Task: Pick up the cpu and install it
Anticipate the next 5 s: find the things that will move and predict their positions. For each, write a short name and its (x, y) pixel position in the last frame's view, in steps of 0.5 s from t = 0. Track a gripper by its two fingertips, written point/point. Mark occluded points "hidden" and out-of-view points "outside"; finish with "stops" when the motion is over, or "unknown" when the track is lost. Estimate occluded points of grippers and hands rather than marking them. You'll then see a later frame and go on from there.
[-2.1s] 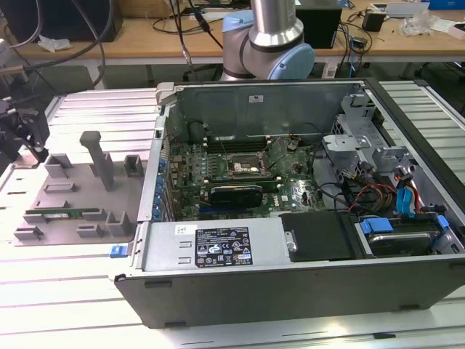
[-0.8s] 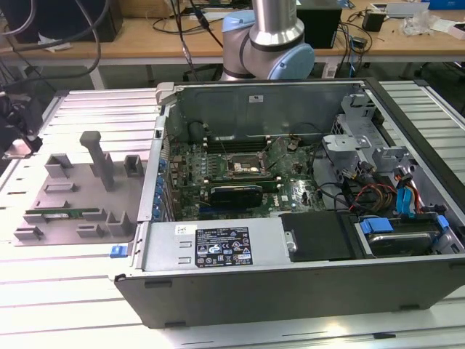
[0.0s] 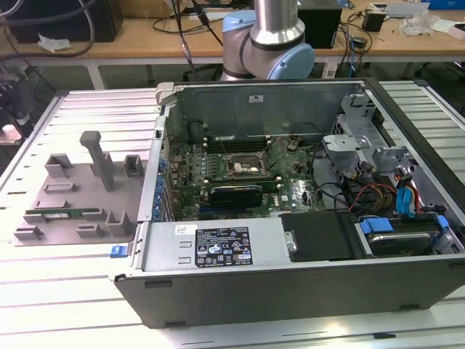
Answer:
silver square CPU: (8, 135) (5, 127) (2, 119) (0, 115) (1, 115) (4, 116) (10, 115) (20, 115) (30, 115) (40, 114) (52, 114)
gripper: (26, 133)/outside (19, 122)/outside (15, 117)/outside (13, 113)/outside (16, 113)/outside (22, 113)/outside (29, 113)/outside (39, 113)/(10, 113) (49, 113)/(20, 113) (61, 112)/(32, 112) (70, 112)/(41, 112)

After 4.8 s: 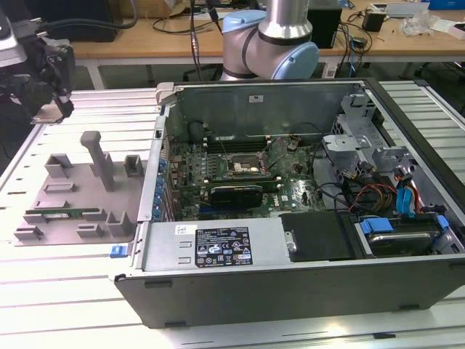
silver square CPU: (48, 114) (58, 114) (67, 113) (75, 113) (84, 112) (94, 112) (102, 112) (109, 111) (116, 111) (123, 111) (129, 111)
gripper: (67, 112)/(38, 112) (74, 112)/(45, 112) (86, 112)/(57, 112) (93, 112)/(64, 112) (103, 112)/(74, 112) (112, 111)/(83, 112) (120, 111)/(91, 111) (127, 111)/(98, 111) (135, 111)/(107, 111) (141, 111)/(112, 111) (147, 111)/(119, 111)

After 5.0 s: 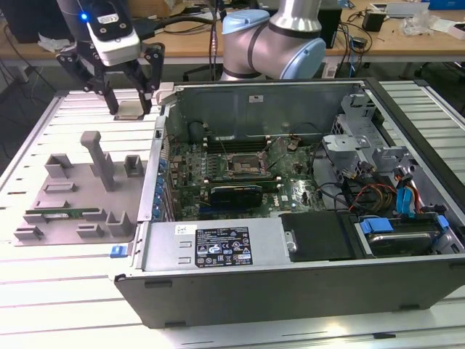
silver square CPU: (129, 111) (136, 110) (146, 110) (160, 109) (176, 108) (194, 109) (210, 111) (220, 115) (230, 120) (236, 124) (237, 127)
gripper: (147, 111)/(119, 111) (153, 111)/(125, 111) (163, 111)/(134, 111) (174, 110)/(145, 110) (191, 110)/(163, 110) (204, 110)/(176, 110) (227, 113)/(199, 113) (242, 117)/(214, 117) (251, 122)/(224, 122) (250, 126)/(225, 126) (250, 129)/(225, 129)

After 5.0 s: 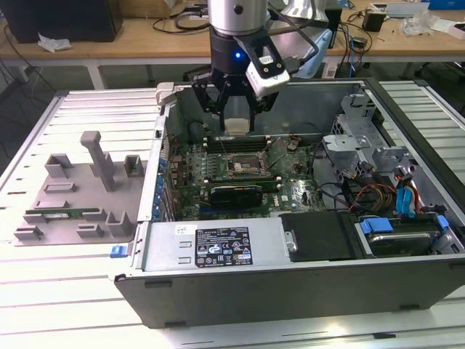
silver square CPU: (237, 127) (237, 129) (239, 131) (240, 133) (242, 135) (244, 137) stops
gripper: (250, 129)/(225, 129) (251, 132)/(227, 132) (251, 133)/(227, 134) (253, 135)/(230, 136) (258, 139)/(236, 140) stops

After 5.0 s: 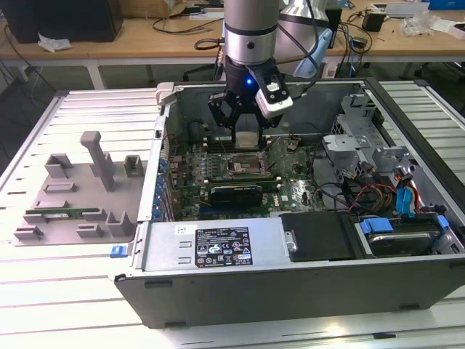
gripper: (259, 142)/(236, 141) (259, 143)/(237, 141) (259, 144)/(237, 140) (259, 145)/(238, 140) (259, 146)/(239, 139) (259, 146)/(240, 139) (259, 147)/(240, 139) (259, 148)/(241, 138) (258, 149)/(242, 138) stops

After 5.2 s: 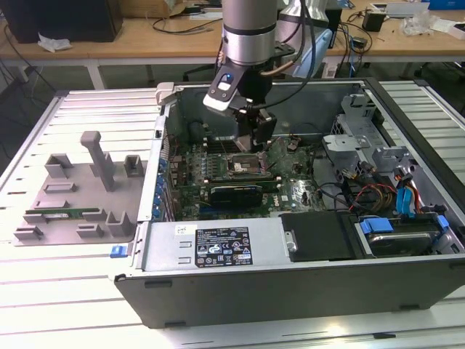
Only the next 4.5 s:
silver square CPU: (246, 143) (246, 144) (247, 145) (247, 145) (247, 146) (247, 148) (247, 151) (247, 153) (247, 158) (246, 164)
gripper: (256, 152)/(245, 138) (255, 152)/(247, 138) (254, 153)/(248, 139) (252, 154)/(249, 139) (252, 155)/(249, 140) (252, 157)/(248, 142) (252, 159)/(248, 144) (251, 162)/(248, 147) (251, 167)/(248, 152) (249, 171)/(247, 156)

